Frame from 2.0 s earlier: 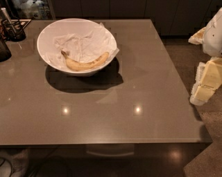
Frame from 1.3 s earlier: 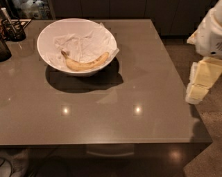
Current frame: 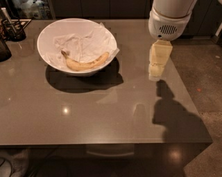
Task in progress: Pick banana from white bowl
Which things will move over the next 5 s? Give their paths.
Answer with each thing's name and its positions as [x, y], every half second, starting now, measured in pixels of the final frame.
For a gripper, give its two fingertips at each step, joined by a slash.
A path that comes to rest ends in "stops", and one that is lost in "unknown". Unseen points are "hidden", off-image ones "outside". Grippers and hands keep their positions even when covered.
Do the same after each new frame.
robot gripper: [154, 78]/[155, 32] [144, 74]/[145, 30] [133, 69]/[135, 28] [122, 63]/[123, 27] [108, 57]/[107, 28] [96, 54]/[94, 32] [90, 58]/[89, 40] [89, 65]/[88, 47] [88, 69]/[88, 53] [89, 71]/[89, 58] [91, 72]/[91, 64]

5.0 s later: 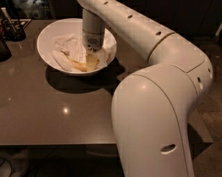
robot gripper: [91, 72]/[91, 64] [93, 70]/[93, 66] [95, 67]/[95, 63] [97, 66]/[96, 62] [97, 67]/[96, 61] [97, 65]/[96, 57] [97, 63]/[95, 50] [95, 60]/[94, 47] [94, 63]/[93, 49] [94, 67]/[93, 55] [94, 69]/[93, 58]

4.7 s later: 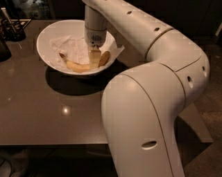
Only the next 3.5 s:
yellow banana: [86, 66] [86, 65] [85, 64] [85, 62] [85, 59] [87, 59] [88, 58] [89, 58]
robot gripper: [94, 68]/[93, 56] [94, 69]/[93, 59] [93, 70]/[93, 61] [93, 70]/[93, 60] [93, 68]/[93, 58] [95, 68]/[95, 58] [98, 68]/[98, 57] [100, 68]/[99, 57]

